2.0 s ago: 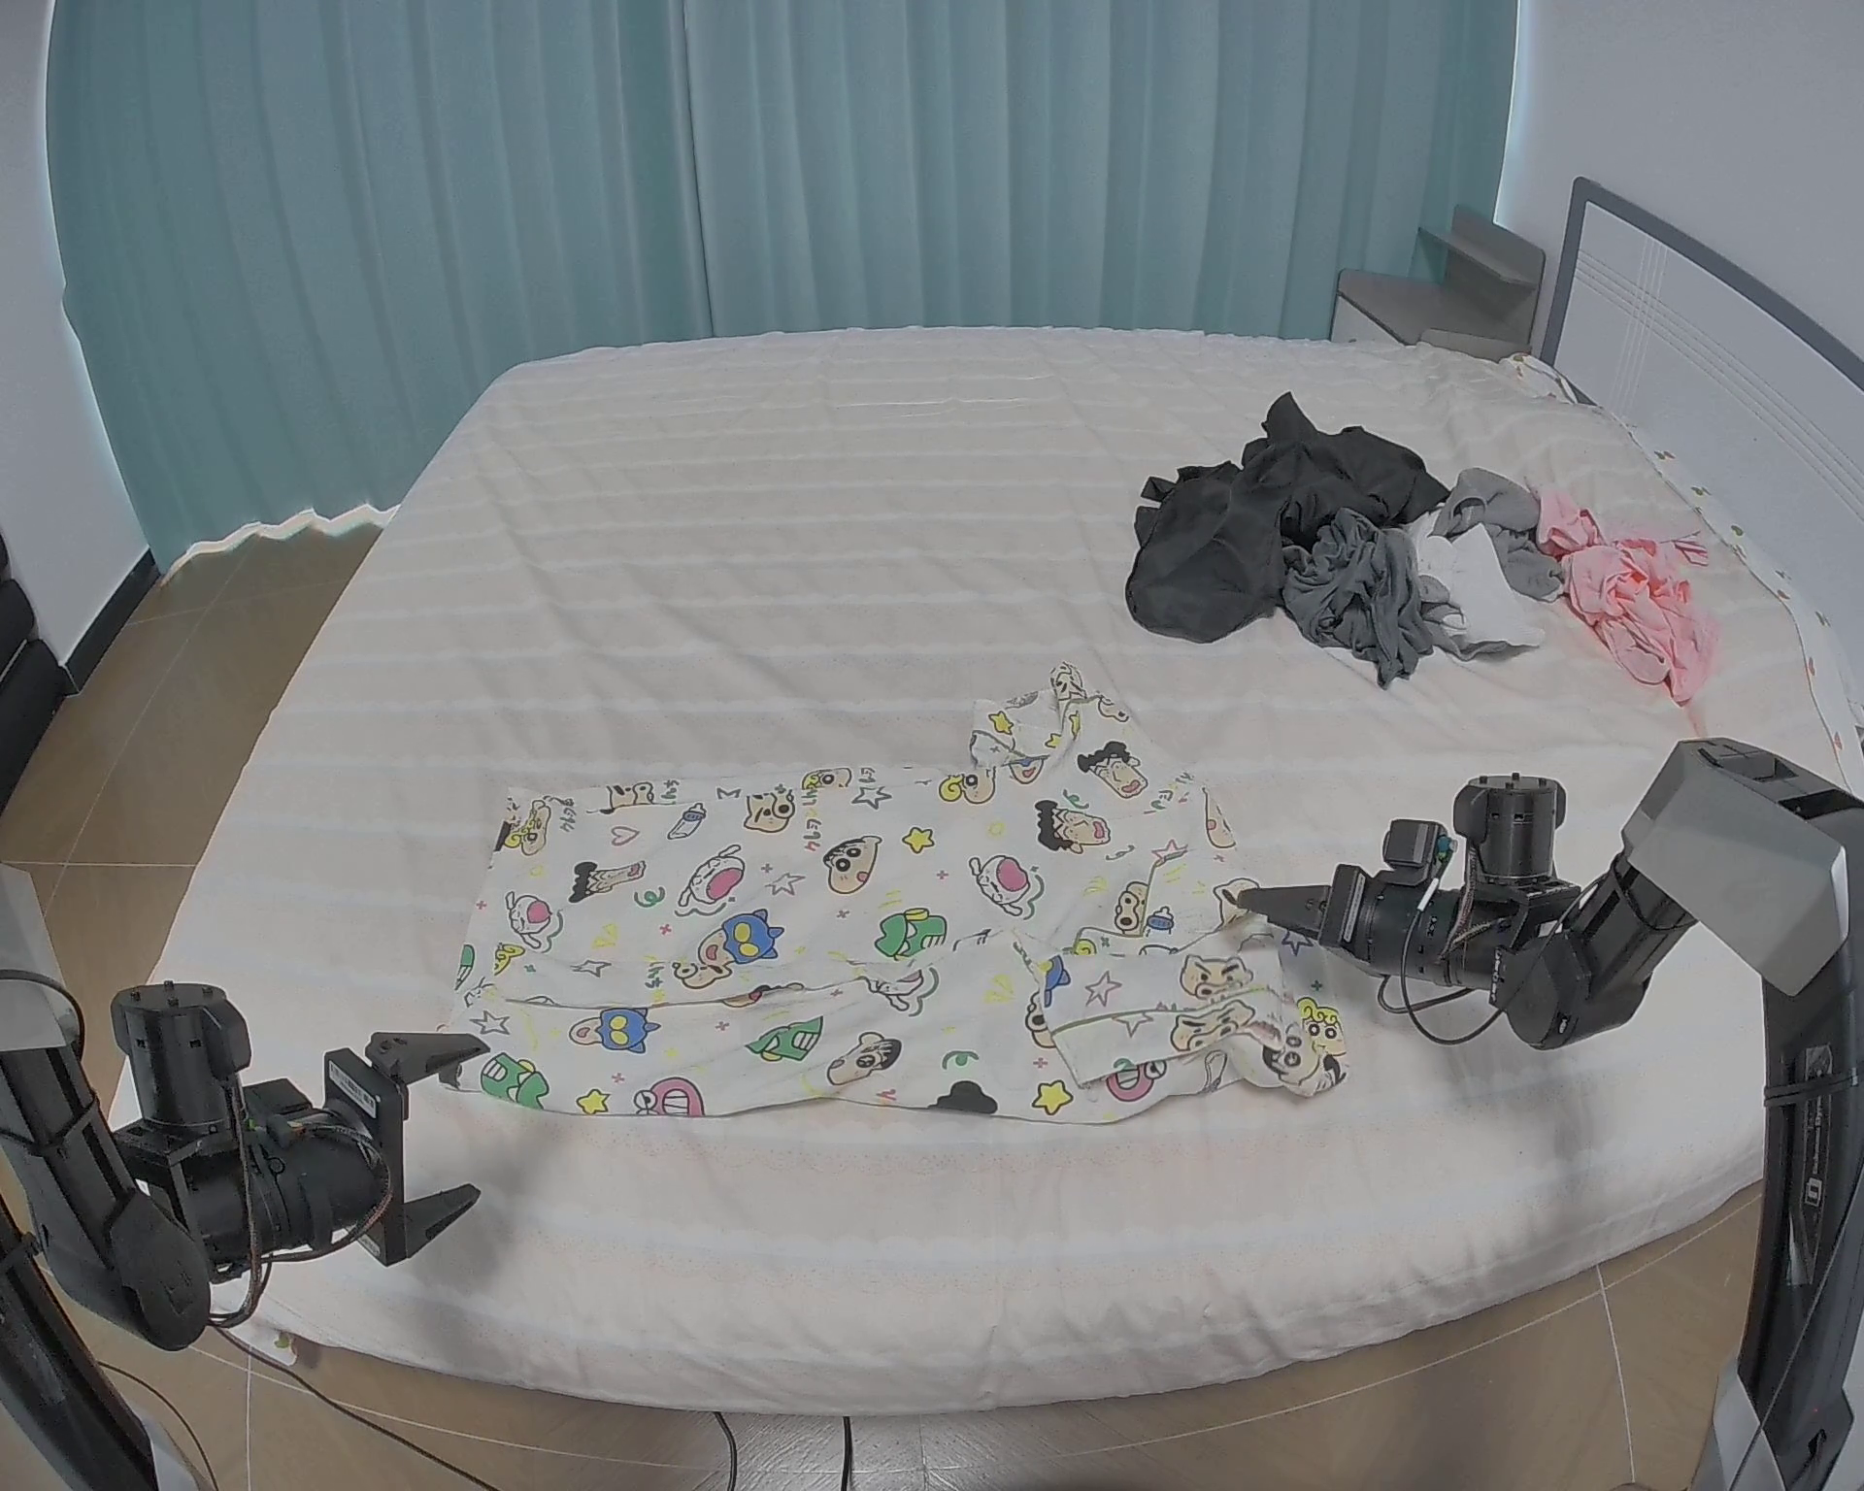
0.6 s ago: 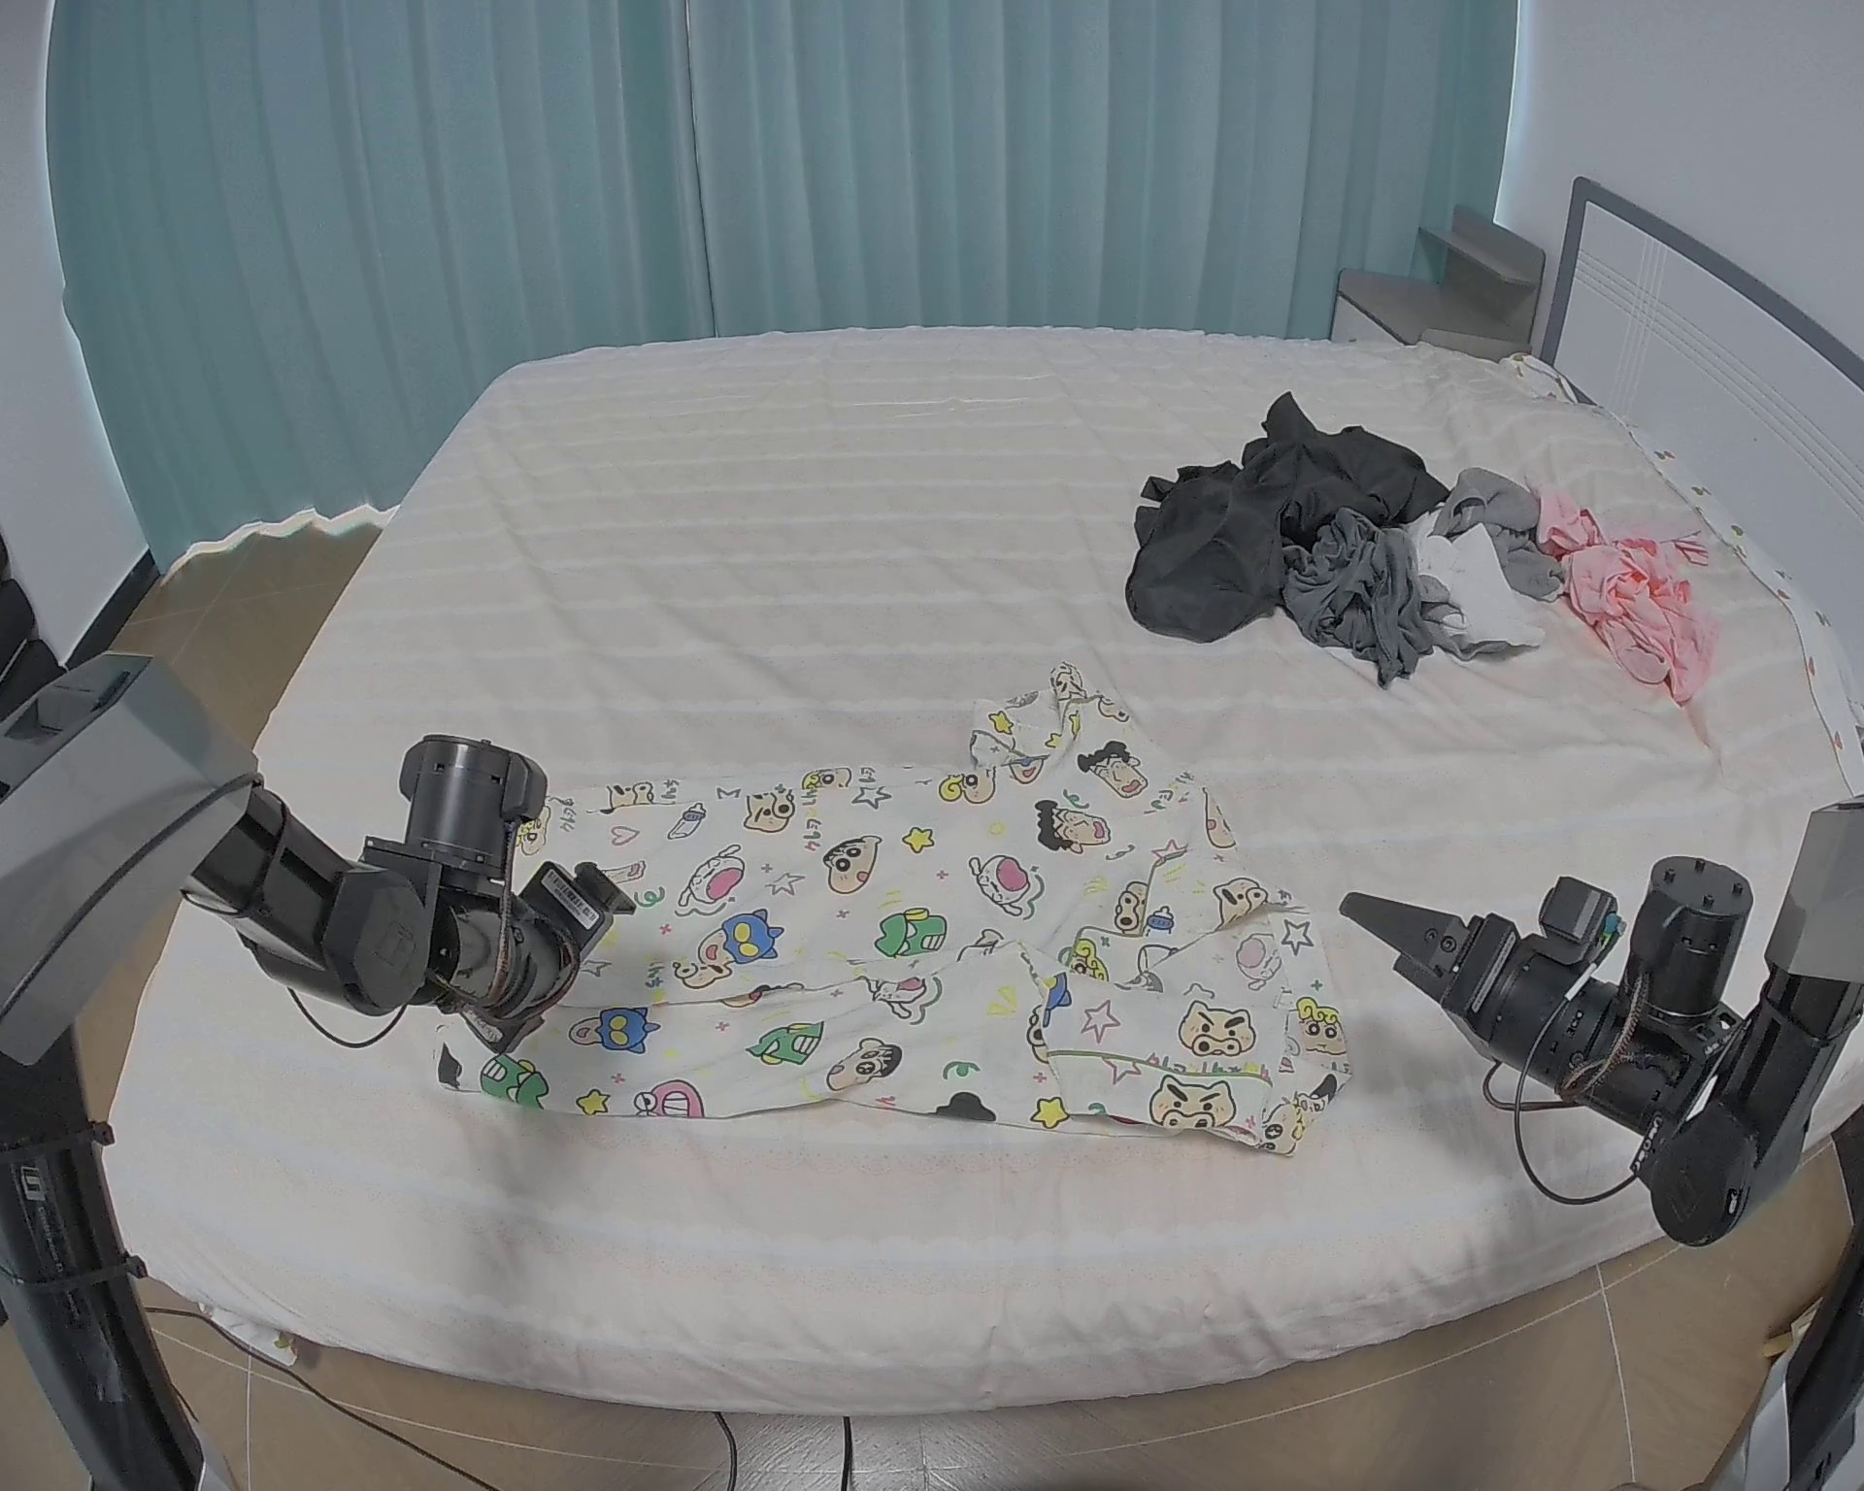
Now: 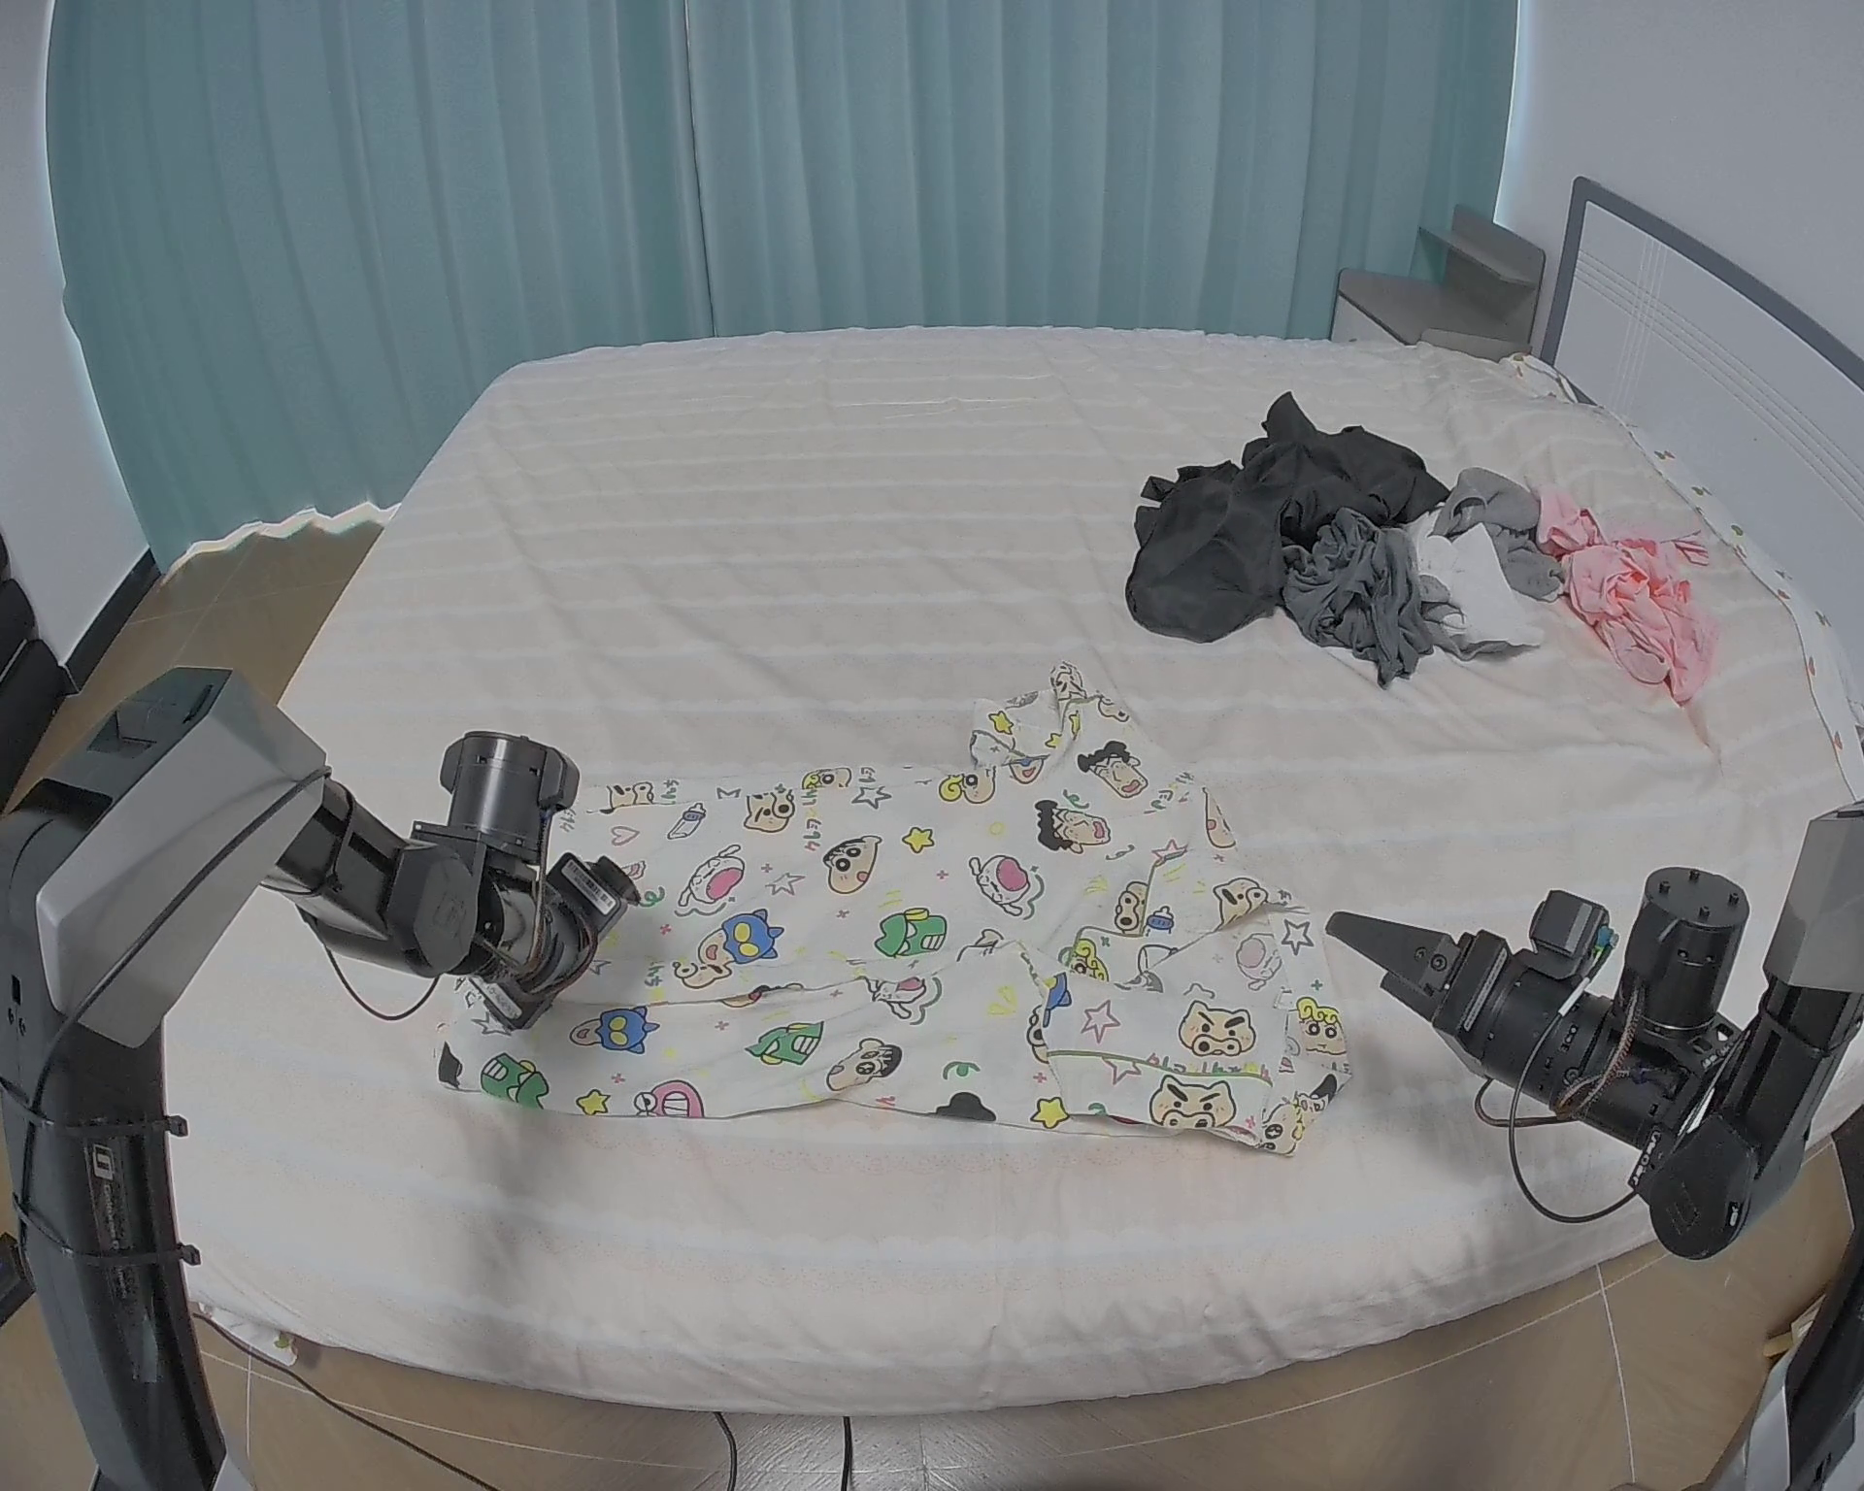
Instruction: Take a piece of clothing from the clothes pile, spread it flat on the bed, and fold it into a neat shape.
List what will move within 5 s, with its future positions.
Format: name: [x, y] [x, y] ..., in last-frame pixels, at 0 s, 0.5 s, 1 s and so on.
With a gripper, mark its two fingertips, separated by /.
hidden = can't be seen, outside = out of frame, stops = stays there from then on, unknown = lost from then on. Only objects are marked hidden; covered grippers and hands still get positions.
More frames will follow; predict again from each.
robot's left gripper: [540, 994]/[620, 894] [484, 880]/[552, 775] [464, 910]/[539, 819] [443, 958]/[540, 936] [462, 935]/[555, 927] [488, 947]/[580, 949] [526, 981]/[555, 981] [531, 1002]/[535, 1002] [502, 997]/[507, 997] [478, 1010]/[482, 1010] [475, 1033]/[480, 1033]
robot's right gripper: [1336, 910]/[1388, 967] [1332, 925]/[1383, 980] [1322, 950]/[1375, 1003] [1303, 983]/[1356, 1032] [1268, 1023]/[1326, 1066] [1252, 1043]/[1313, 1084] [1246, 1057]/[1309, 1097] stops

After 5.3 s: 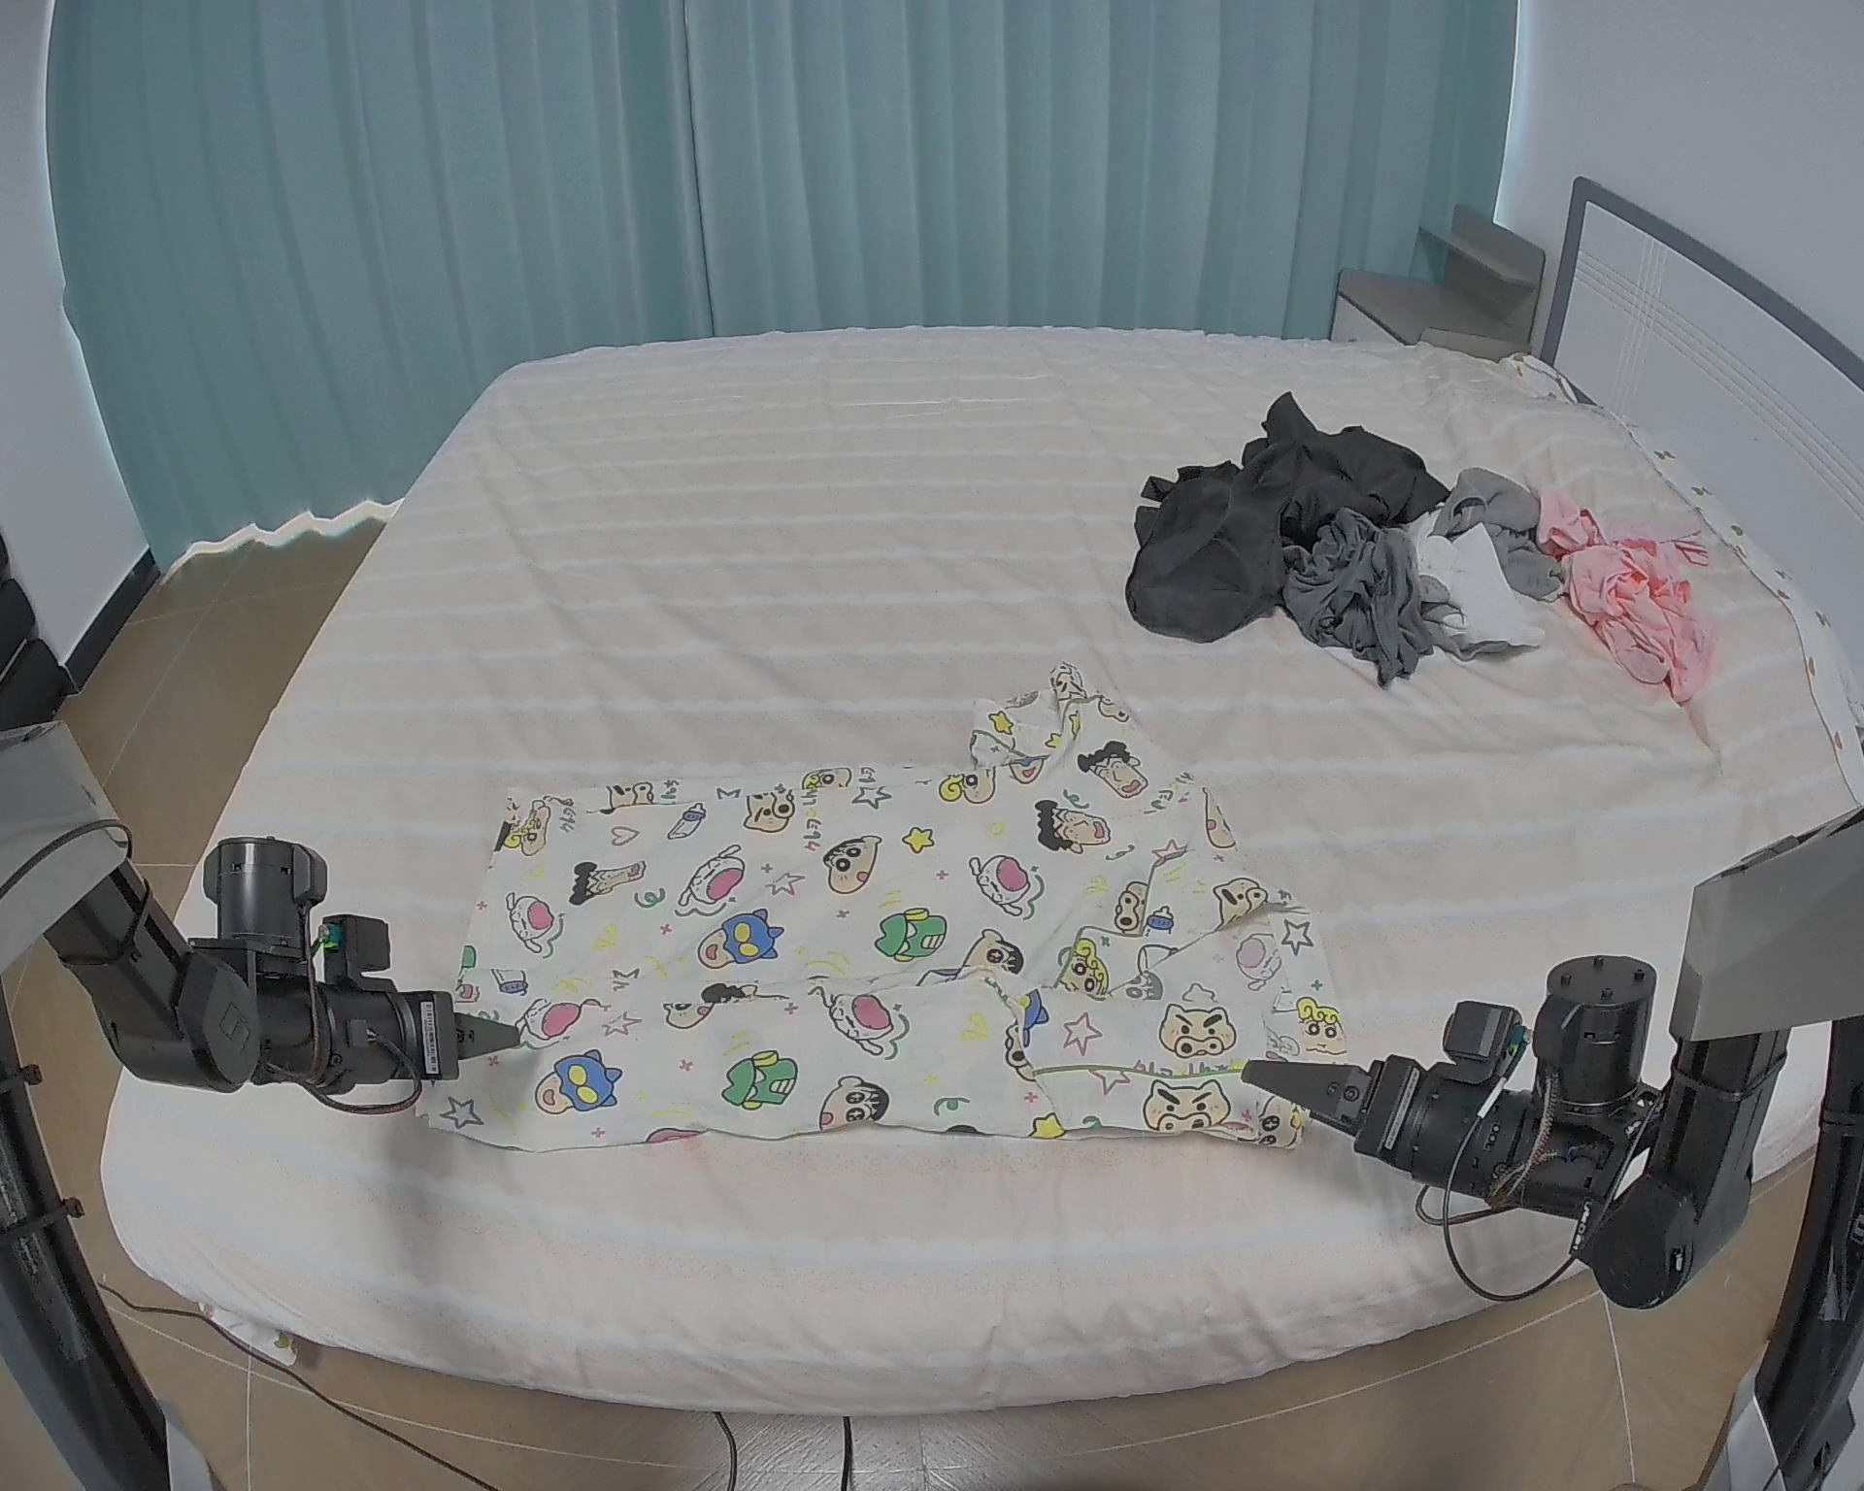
robot's left gripper: [440, 1032]/[504, 1030] [408, 989]/[504, 973] [453, 990]/[486, 985] [447, 971]/[451, 971] [431, 956]/[435, 955] [393, 955]/[469, 932] [376, 932]/[426, 820] [371, 994]/[368, 841] [374, 1017]/[370, 865] [384, 1031]/[381, 880] [390, 1038]/[388, 890]
robot's right gripper: [1250, 1058]/[1315, 1096] [1251, 1057]/[1316, 1095] [1250, 1059]/[1315, 1096] [1250, 1060]/[1316, 1097] [1250, 1059]/[1315, 1097] [1257, 1034]/[1325, 1074] [1229, 960]/[1303, 1006] [1179, 951]/[1265, 983] [1181, 967]/[1253, 996] [1198, 987]/[1215, 993] [1218, 943]/[1221, 944]

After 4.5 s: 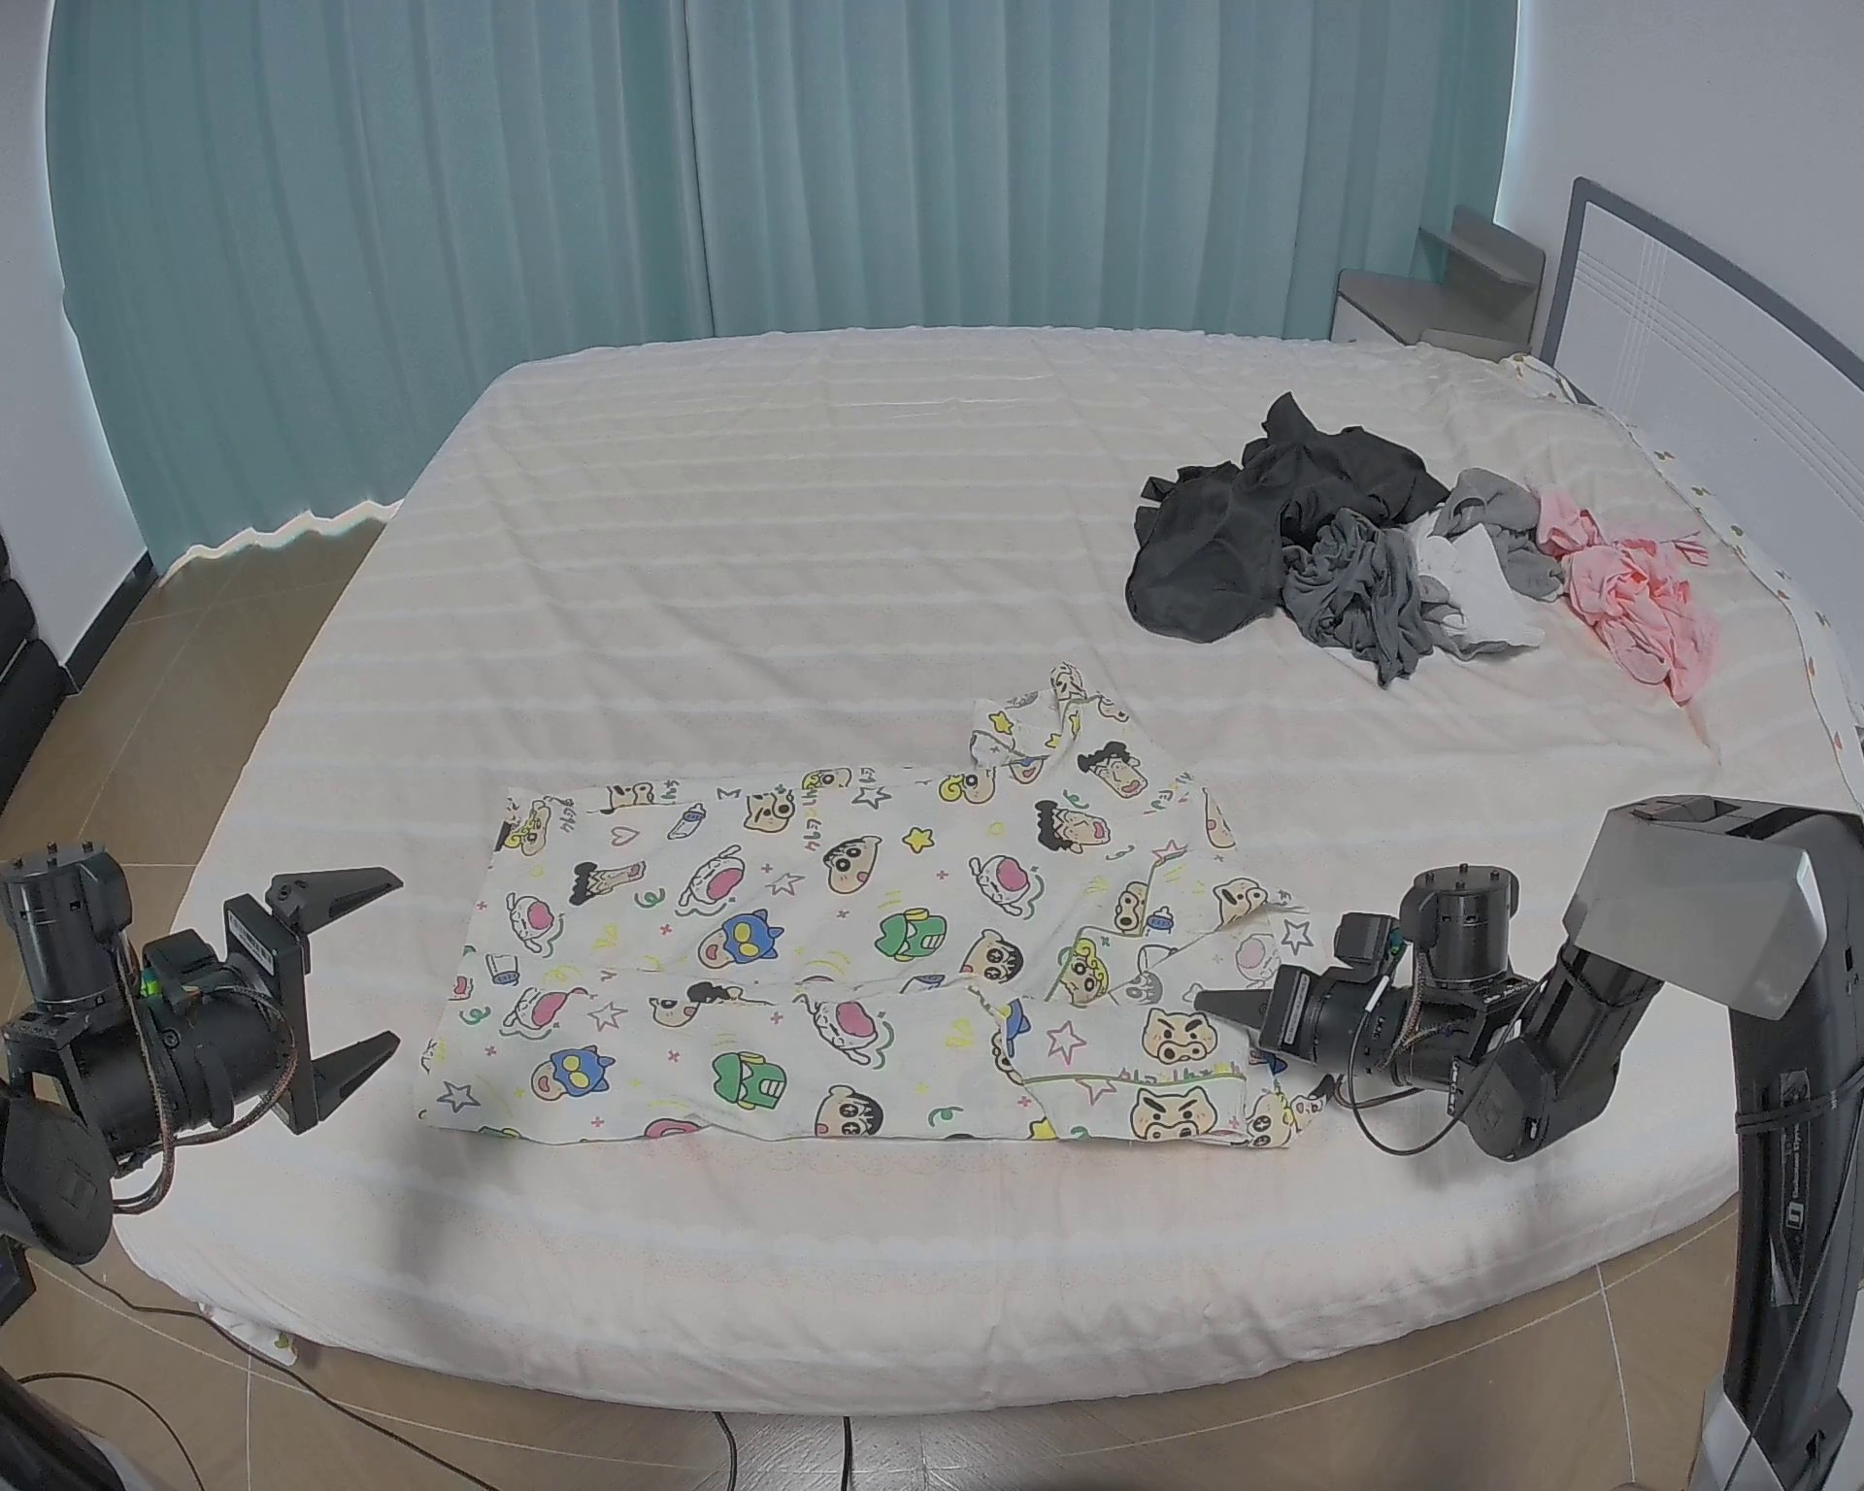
white cartoon-print shirt: [906, 949] [909, 946] [909, 946] [909, 946] [909, 946] [916, 978] [926, 1018] [936, 1058] [997, 1075] [1026, 1104] [1028, 1129]
robot's left gripper: [384, 1031]/[381, 880] [390, 1038]/[388, 890] [392, 1042]/[391, 894] [403, 1048]/[405, 901] [440, 1064]/[450, 919] [454, 1079]/[467, 936] [473, 1091]/[485, 948] [472, 1098]/[483, 954] [455, 1047]/[475, 912] [481, 1013]/[526, 892] [499, 1026]/[586, 957]
robot's right gripper: [1198, 987]/[1215, 993] [1218, 943]/[1221, 944] [1249, 894]/[1253, 895] [1239, 908]/[1264, 919] [1248, 884]/[1315, 916] [1238, 897]/[1306, 926] [1231, 902]/[1299, 932] [1228, 904]/[1296, 933] [1228, 902]/[1296, 931] [1234, 888]/[1299, 923] [1236, 885]/[1301, 920]

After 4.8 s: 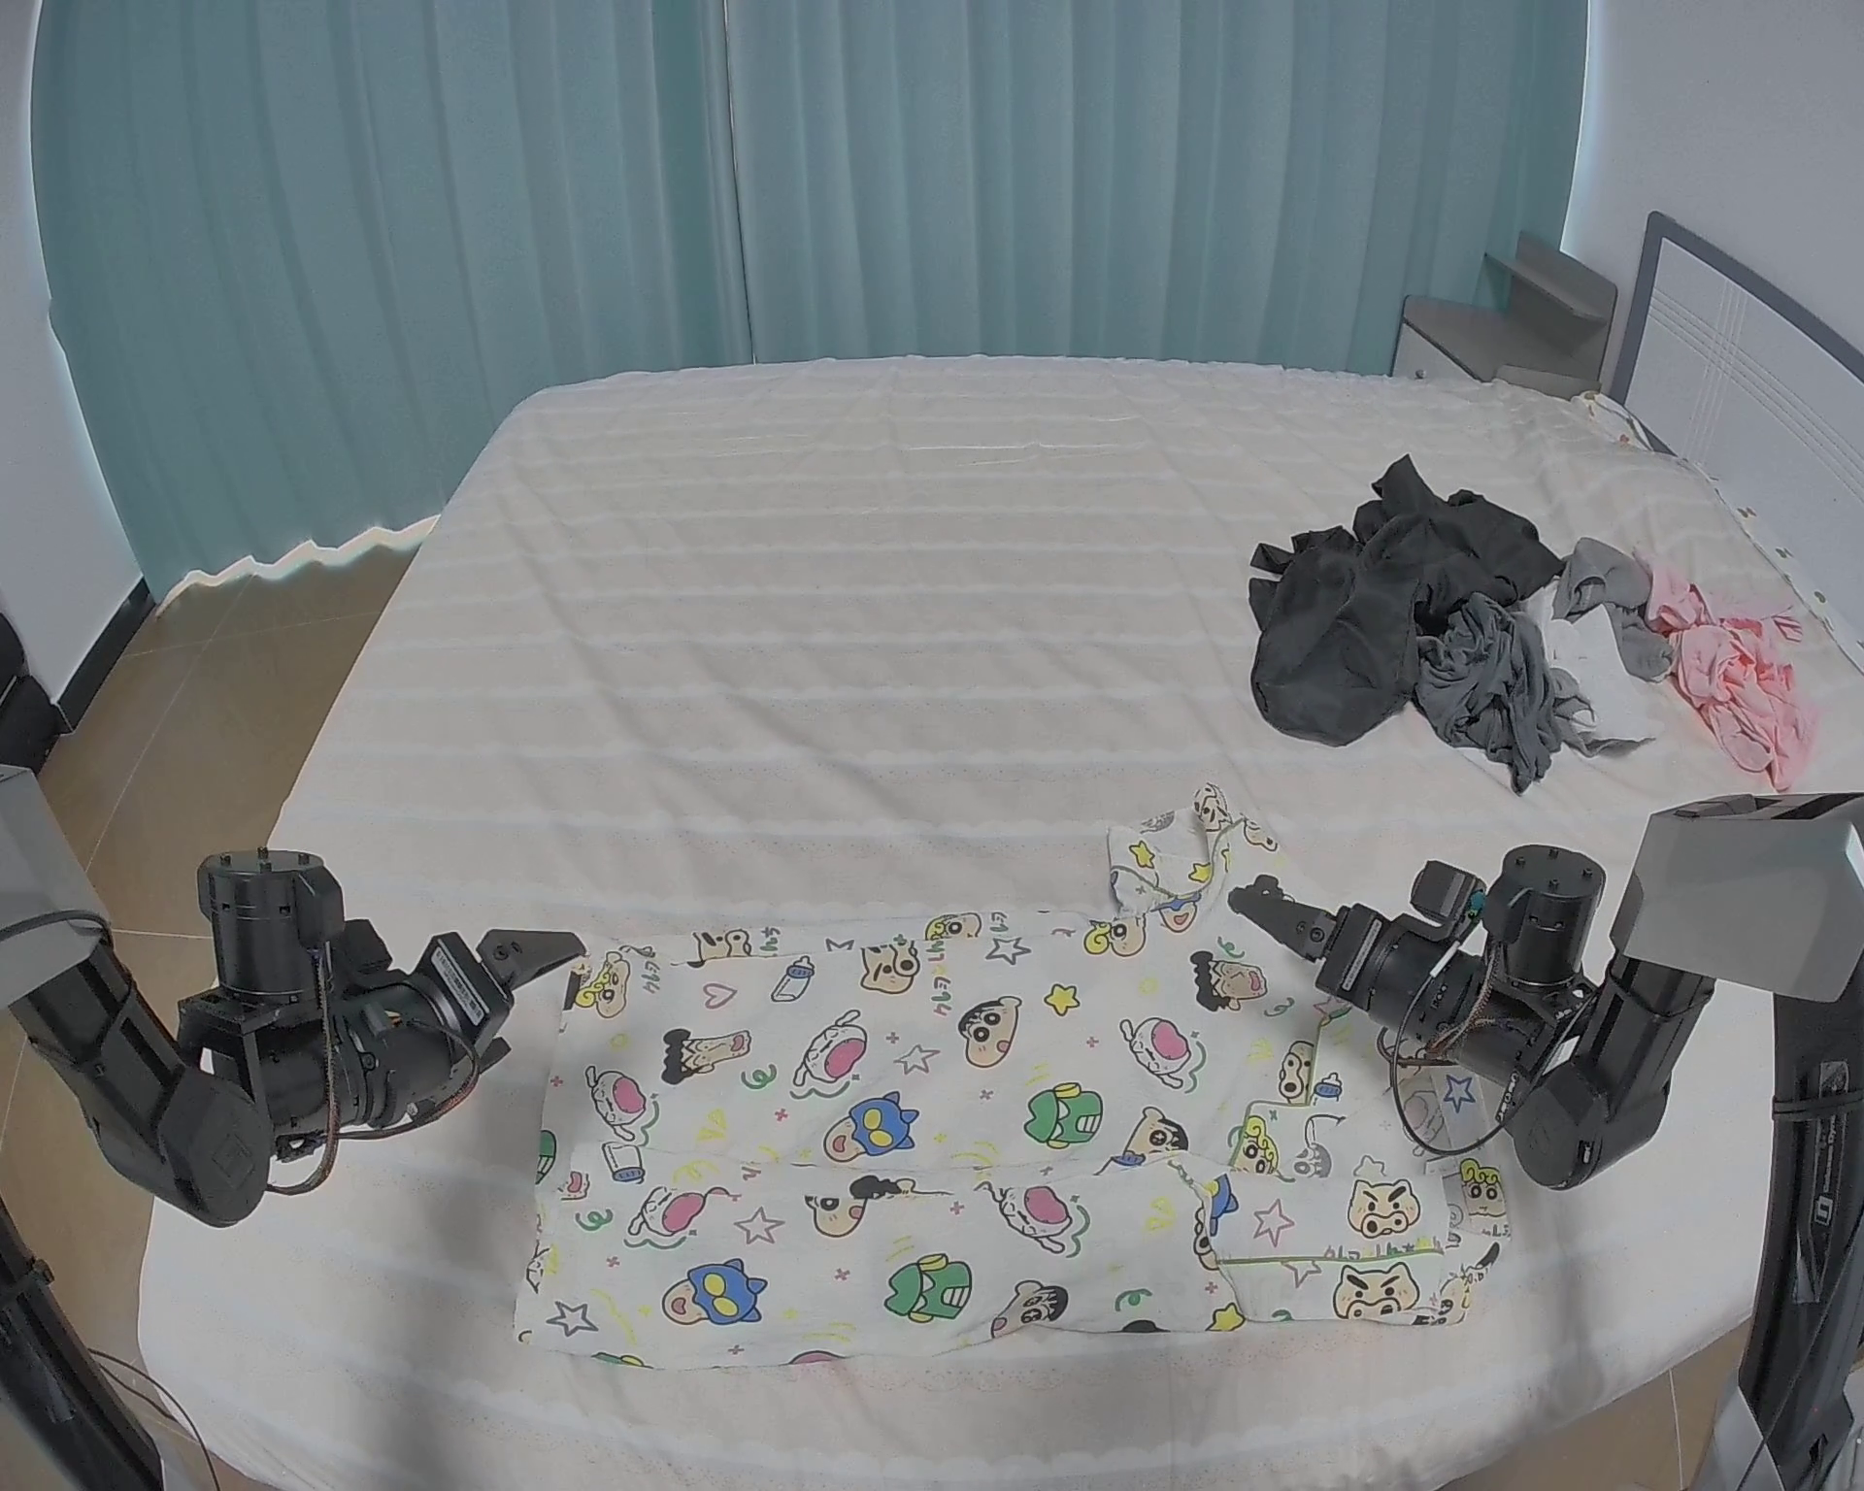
robot's left gripper: [499, 1039]/[566, 941] [491, 1004]/[596, 962] [560, 994]/[664, 960] [586, 998]/[690, 966] [620, 972]/[627, 970] [586, 904]/[591, 903] [582, 906]/[587, 905] [519, 921]/[601, 888] [540, 945]/[640, 912] [587, 974]/[645, 952] [592, 922]/[597, 920]
robot's right gripper: [1236, 885]/[1301, 920] [1233, 890]/[1298, 925] [1224, 898]/[1289, 931] [1223, 901]/[1289, 934] [1222, 902]/[1288, 935] [1221, 905]/[1287, 938] [1220, 909]/[1286, 942] [1217, 918]/[1284, 950] [1211, 927]/[1278, 958] [1219, 908]/[1287, 944] [1272, 795]/[1341, 847]

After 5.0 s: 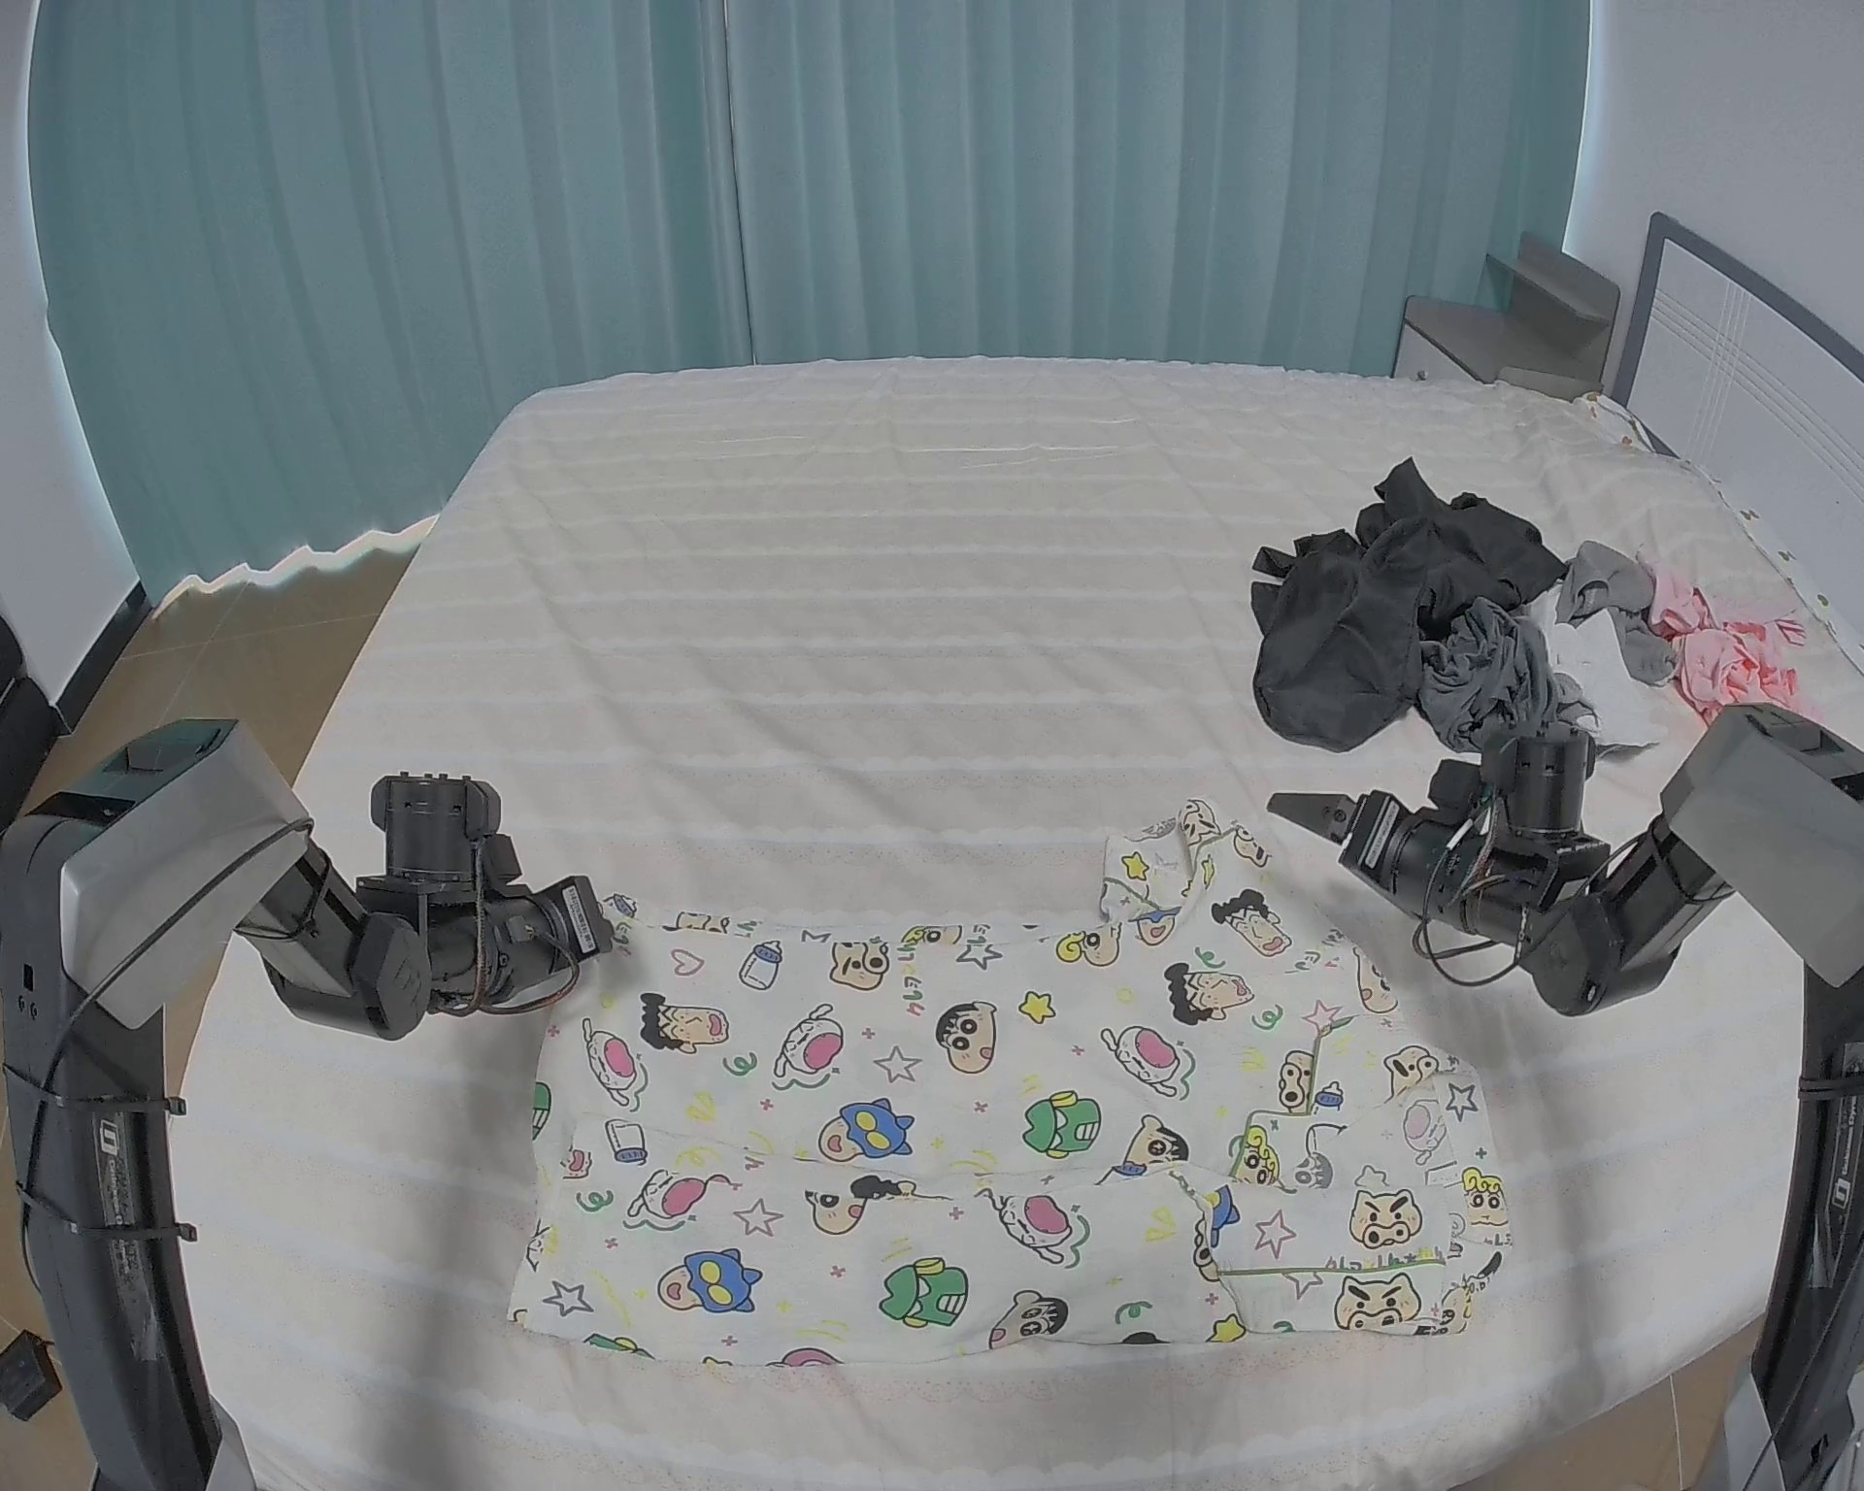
white cartoon-print shirt: [1019, 1124] [1019, 1124] [1019, 1124] [1021, 1117] [1022, 1107] [1021, 1103] [1018, 1115] [1018, 1154] [1022, 1192] [1026, 1207] [1028, 1211]
robot's left gripper: [592, 922]/[597, 920] [590, 919]/[595, 916] [594, 928]/[599, 926] [588, 926]/[592, 924] [562, 901]/[566, 899] [538, 899]/[542, 897] [524, 912]/[529, 910] [522, 990]/[527, 989] [530, 1088]/[535, 1087] [561, 1159]/[566, 1158] [513, 1194]/[608, 1160]
robot's right gripper: [1272, 795]/[1341, 847] [1226, 843]/[1306, 880] [1227, 882]/[1248, 889] [1262, 844]/[1265, 845] [1292, 839]/[1294, 840] [1313, 836]/[1316, 837] [1332, 860]/[1334, 861] [1355, 956]/[1357, 956] [1355, 1069]/[1357, 1068] [1372, 1144]/[1374, 1144] [1346, 1182]/[1416, 1168]

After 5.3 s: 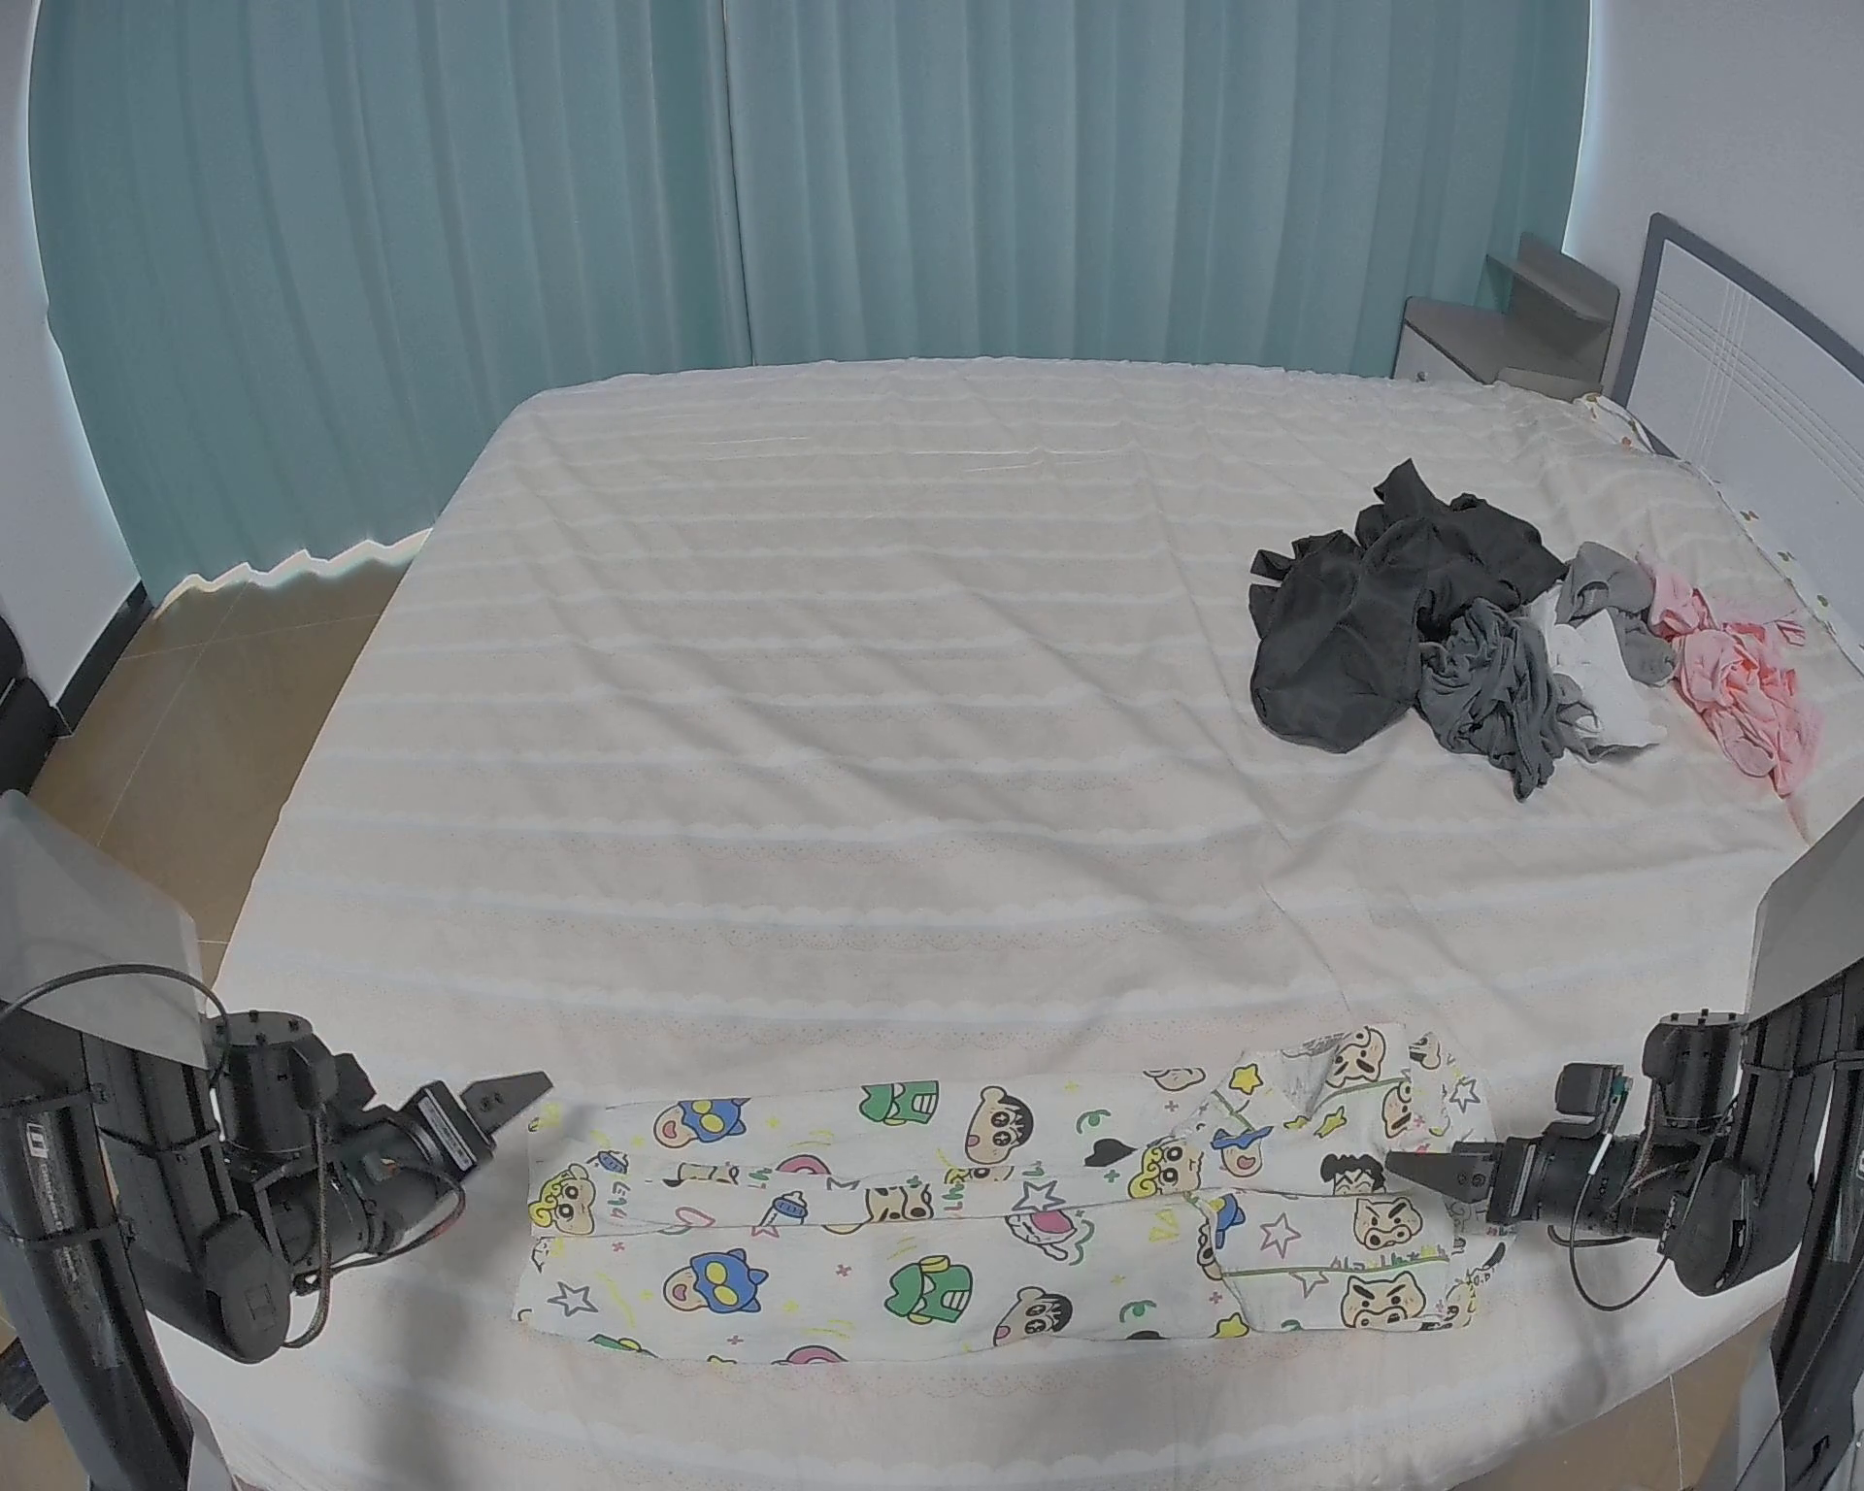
robot's left gripper: [465, 1149]/[539, 1081] [398, 1087]/[397, 960] [363, 1070]/[340, 932] [356, 1091]/[335, 955] stops
robot's right gripper: [1391, 1151]/[1457, 1142] [1404, 1000]/[1454, 1013] [1294, 1004]/[1343, 1023] [1301, 1061]/[1352, 1092] [1327, 979]/[1375, 1009] [1216, 966]/[1282, 1002] [1201, 1047]/[1278, 1059] [1235, 1072]/[1238, 1072] [1229, 1016]/[1233, 1015] [1198, 1015]/[1202, 1014] [1221, 1018]/[1302, 1017]

